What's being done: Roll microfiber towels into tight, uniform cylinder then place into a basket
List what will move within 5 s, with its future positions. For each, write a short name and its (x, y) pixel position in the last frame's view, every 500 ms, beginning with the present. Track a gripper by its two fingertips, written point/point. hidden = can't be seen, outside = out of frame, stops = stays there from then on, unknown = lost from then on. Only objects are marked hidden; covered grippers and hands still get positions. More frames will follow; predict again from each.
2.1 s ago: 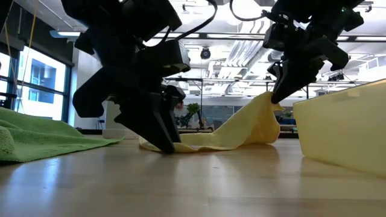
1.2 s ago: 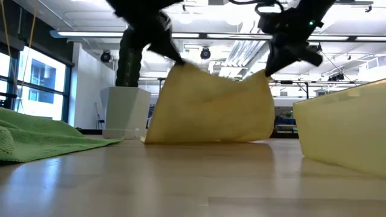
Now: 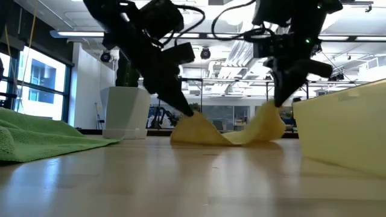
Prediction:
yellow microfiber towel: (228, 134) (226, 131) (224, 128) (221, 129) (218, 133) (218, 133) (218, 133) (218, 137) (217, 137) stops
robot's left gripper: (194, 104)/(194, 104) (178, 89)/(178, 89) (161, 85)/(161, 85) (162, 88)/(162, 88) (166, 102)/(166, 102) (173, 101)/(174, 101) (177, 104)/(177, 104) (175, 117)/(175, 117) (172, 115)/(172, 115) (171, 118)/(171, 118) (167, 107)/(172, 112)
robot's right gripper: (277, 108)/(277, 108) (289, 105)/(289, 105) (303, 118)/(303, 118) (274, 122)/(274, 122) (265, 121)/(265, 121) (264, 121)/(264, 121) (263, 121)/(263, 121) (267, 131)/(265, 129) (271, 131)/(266, 127) (264, 131)/(262, 128) (266, 132)/(265, 130)

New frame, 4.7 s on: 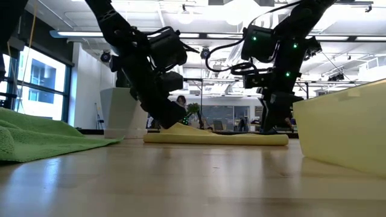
yellow microfiber towel: (215, 137) (215, 139) (217, 139) (233, 140) (233, 140) (228, 140) (228, 142) (229, 142) (230, 142) (229, 142) (235, 143)
robot's left gripper: (168, 114)/(170, 116) (182, 106)/(187, 109) (169, 124)/(174, 127) (184, 129)/(189, 126) (183, 116)/(187, 117) (166, 132)/(169, 134) (183, 131)/(185, 130) (204, 109)/(206, 110) (181, 124)/(183, 122) (199, 110)/(202, 109) (199, 129)/(202, 130)
robot's right gripper: (265, 131)/(263, 129) (270, 133)/(268, 132) (266, 138)/(265, 136) (241, 116)/(242, 114) (278, 129)/(281, 129) (288, 144)/(291, 142) (252, 123)/(253, 121) (265, 129)/(268, 129) (272, 141)/(276, 140) (252, 127)/(255, 125) (266, 137)/(269, 136)

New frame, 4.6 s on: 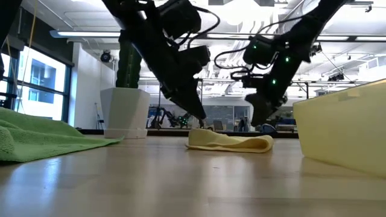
yellow microfiber towel: (229, 142) (236, 143) (243, 144) (249, 145) (249, 145) (249, 145) (249, 145) (242, 143) (230, 142) (226, 142) (227, 142)
robot's left gripper: (203, 106)/(205, 106) (201, 133)/(204, 133) (211, 129)/(214, 130) (219, 116)/(223, 115) (218, 125)/(222, 125) (213, 123)/(217, 124) (221, 127)/(223, 129) (216, 134)/(218, 137) (207, 130)/(211, 132) (199, 123)/(196, 126) (199, 123)/(189, 130)
robot's right gripper: (254, 126)/(256, 125) (266, 137)/(269, 136) (247, 135)/(249, 133) (256, 124)/(259, 124) (260, 136)/(263, 135) (254, 130)/(257, 129) (270, 141)/(271, 140) (249, 142)/(250, 141) (245, 134)/(246, 133) (254, 114)/(249, 113) (264, 128)/(251, 123)

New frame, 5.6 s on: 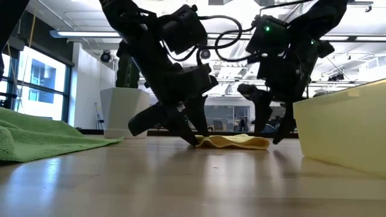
yellow microfiber towel: (232, 142) (234, 142) (233, 141) (226, 140) (224, 135) (223, 132) (221, 132) (221, 134) (220, 135) stops
robot's left gripper: (209, 128)/(200, 135) (207, 129)/(201, 135) (204, 133)/(203, 134) (205, 131)/(205, 131) (205, 120)/(205, 120) (201, 124)/(202, 123) (205, 119)/(205, 119) (194, 125)/(196, 125) (209, 109)/(211, 108) (225, 95)/(227, 93) (236, 105)/(243, 105)
robot's right gripper: (273, 144)/(257, 138) (266, 146)/(260, 144) (260, 144)/(260, 144) (261, 141)/(261, 141) (261, 139)/(261, 139) (256, 123)/(256, 123) (256, 126)/(256, 126) stops

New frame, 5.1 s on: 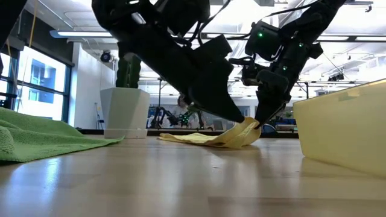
yellow microfiber towel: (218, 137) (219, 137) (220, 137) (220, 136) (220, 135) (220, 136) (219, 137) (215, 137) (211, 141) (207, 140) (204, 139)
robot's left gripper: (239, 105)/(246, 105) (236, 129)/(245, 131) (236, 132)/(237, 132) (247, 124)/(247, 123) (229, 112)/(229, 112) (242, 105)/(242, 105) (217, 127)/(217, 127) (210, 131)/(211, 131) (211, 132)/(211, 132) (228, 121)/(234, 116) (217, 100)/(223, 95)
robot's right gripper: (254, 128)/(254, 128) (255, 128)/(255, 128) (256, 129)/(256, 129) (259, 130)/(259, 130) (260, 131)/(260, 131) (253, 131)/(253, 131) (258, 134)/(258, 134) (248, 117)/(248, 118) (251, 141)/(250, 141) (249, 148)/(249, 148) (250, 149)/(249, 149)

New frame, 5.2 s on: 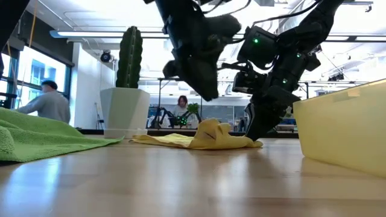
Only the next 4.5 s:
robot's left gripper: (210, 87)/(215, 84) (171, 104)/(174, 106) (195, 93)/(198, 92) (185, 79)/(188, 76) (200, 104)/(200, 108) (209, 118)/(211, 124) (202, 131)/(203, 135) (196, 139)/(198, 140) (197, 140)/(198, 140) (200, 139)/(200, 139)
robot's right gripper: (247, 148)/(247, 148) (238, 142)/(238, 142) (239, 143)/(240, 143) (237, 141)/(237, 141) (235, 140)/(235, 140) (234, 139)/(235, 140) (234, 139)/(235, 140) (231, 125)/(232, 126) (241, 129)/(234, 126) (235, 146)/(228, 140)

